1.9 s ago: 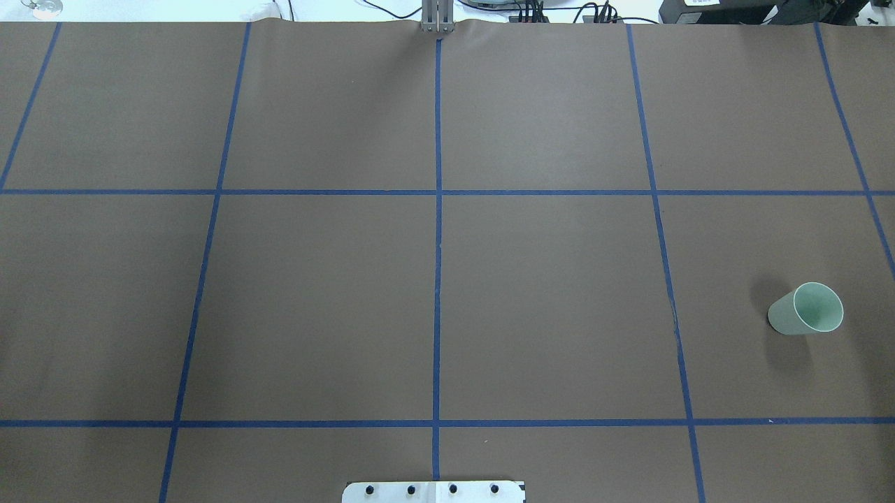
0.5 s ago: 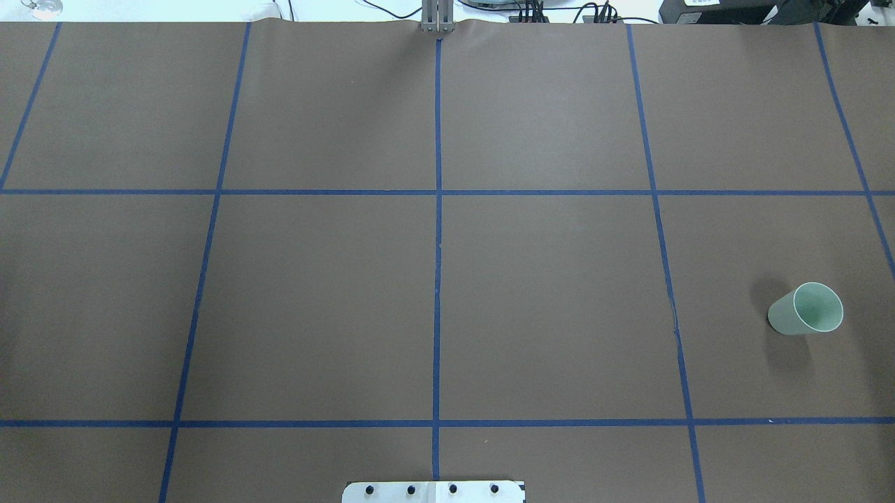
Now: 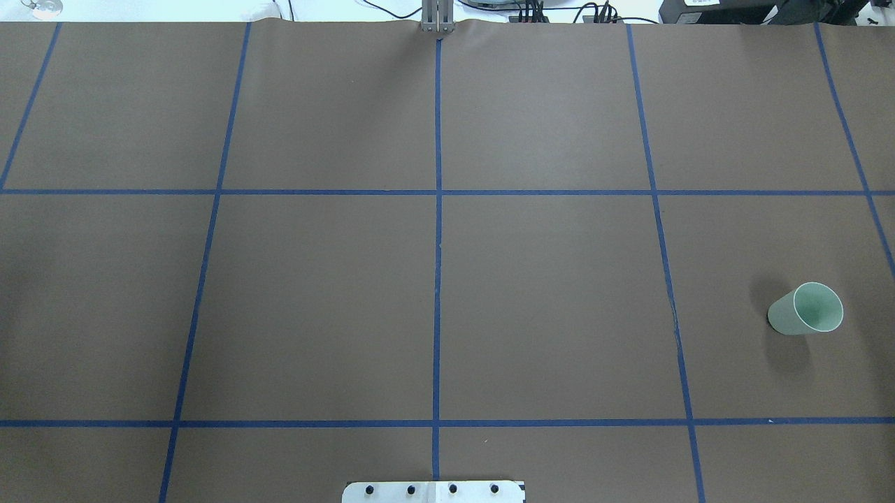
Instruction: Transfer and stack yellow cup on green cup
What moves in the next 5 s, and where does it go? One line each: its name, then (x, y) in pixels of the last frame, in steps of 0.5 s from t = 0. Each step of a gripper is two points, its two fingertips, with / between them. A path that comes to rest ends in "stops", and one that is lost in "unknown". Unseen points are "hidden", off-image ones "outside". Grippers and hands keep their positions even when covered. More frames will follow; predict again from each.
yellow cup: hidden hidden hidden hidden hidden hidden (48, 56) (182, 138) (274, 191) (346, 205) (359, 206)
robot's left gripper: outside outside outside outside outside outside (22, 8)/(49, 38) (214, 122)/(225, 167) (323, 186)/(326, 235) (363, 190)/(366, 238) (377, 189)/(380, 237)
robot's right gripper: outside outside outside outside outside outside outside outside (804, 94)/(843, 101) (580, 106)/(634, 125) (442, 173)/(510, 185)

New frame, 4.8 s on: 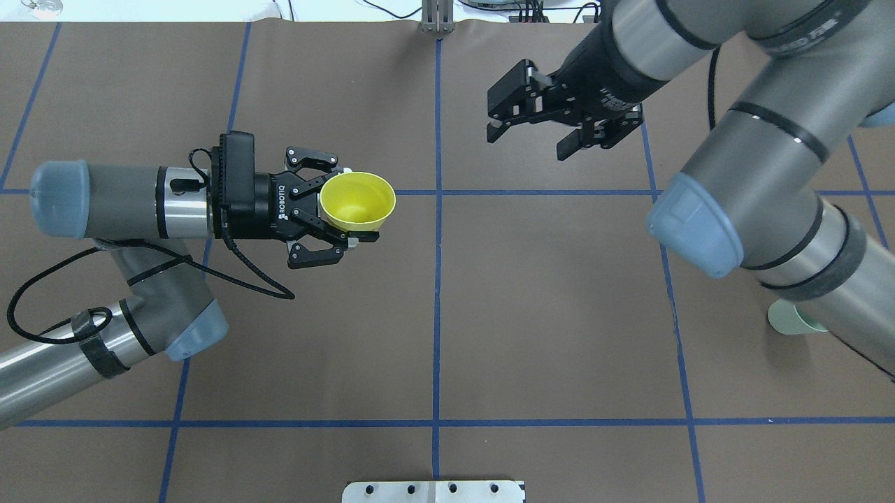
yellow cup: (357, 204) (362, 208) (366, 215) (367, 227) (368, 234) (366, 235) (362, 237) (363, 238) (368, 239) (371, 239) (368, 248)
robot's left gripper: (374, 189)/(377, 237) (378, 191)/(381, 238) (381, 198)/(384, 246) (388, 213)/(389, 262) (388, 217)/(389, 267) (387, 218)/(387, 268) (383, 220)/(383, 269) (381, 221)/(382, 269) (384, 223)/(384, 271) (387, 223)/(388, 271) (390, 233)/(390, 280)
robot's right gripper: (494, 136)/(558, 153) (408, 187)/(477, 199) (385, 204)/(454, 212) (377, 220)/(444, 226) (381, 233)/(432, 237) (385, 244)/(420, 246) (385, 251)/(418, 252) (384, 256)/(416, 257) (388, 261)/(409, 261) (386, 258)/(404, 257) (396, 247)/(401, 247)

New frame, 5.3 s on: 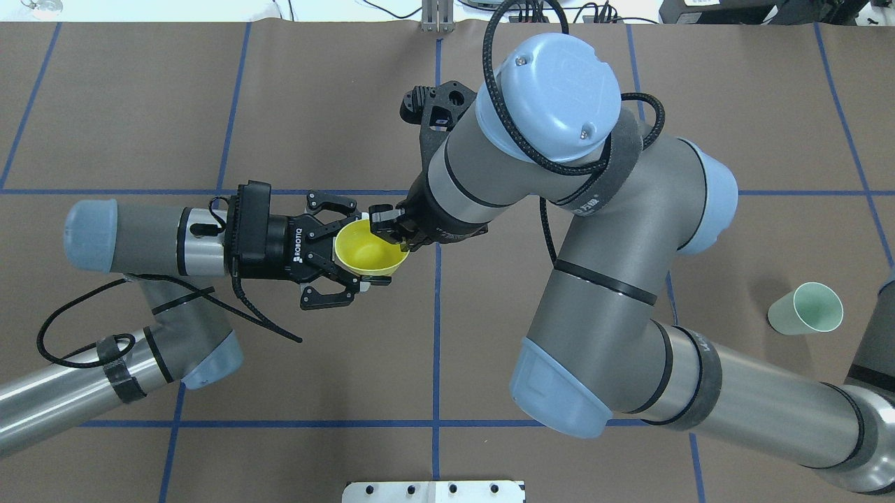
yellow cup: (371, 249) (380, 247) (400, 238) (462, 198) (556, 116) (634, 74) (682, 70) (721, 76) (788, 99) (825, 143) (859, 234)
robot's left gripper: (391, 233)/(390, 282) (385, 224)/(384, 290) (382, 223)/(382, 289) (380, 200)/(386, 265) (351, 152)/(374, 206) (280, 110)/(315, 152) (171, 116)/(214, 152) (22, 148)/(75, 174) outside outside outside
robot's right gripper: (402, 246)/(406, 246) (408, 244)/(411, 244) (428, 232)/(431, 232) (497, 185)/(500, 185) (580, 114)/(583, 115) (677, 63)/(680, 64) (711, 64)/(714, 65) (766, 67)/(769, 67) (824, 89)/(827, 89) (871, 151)/(874, 151) outside

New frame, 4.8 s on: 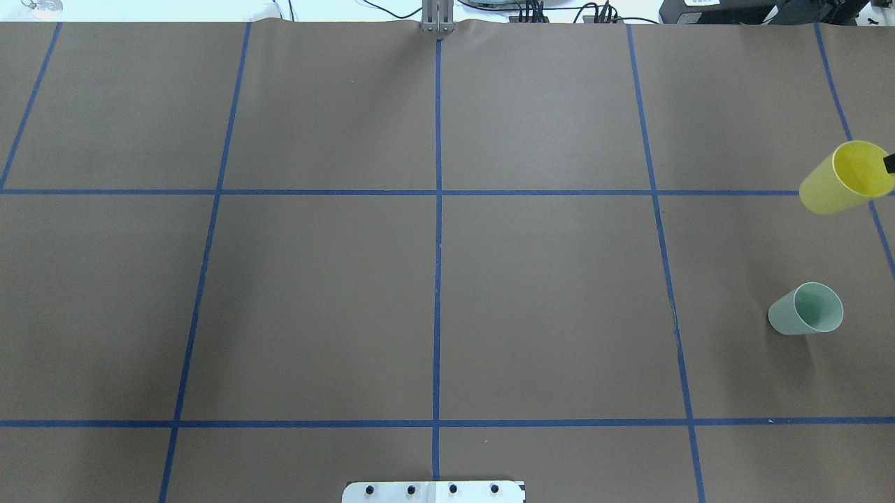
yellow cup: (847, 177) (866, 279) (857, 298) (843, 300) (829, 303) (817, 305) stops
robot's right gripper: (893, 197)/outside outside (884, 288)/(887, 287) (874, 285)/(876, 284) (868, 283)/(872, 282) (845, 273)/(883, 263) (871, 215)/outside outside outside stops

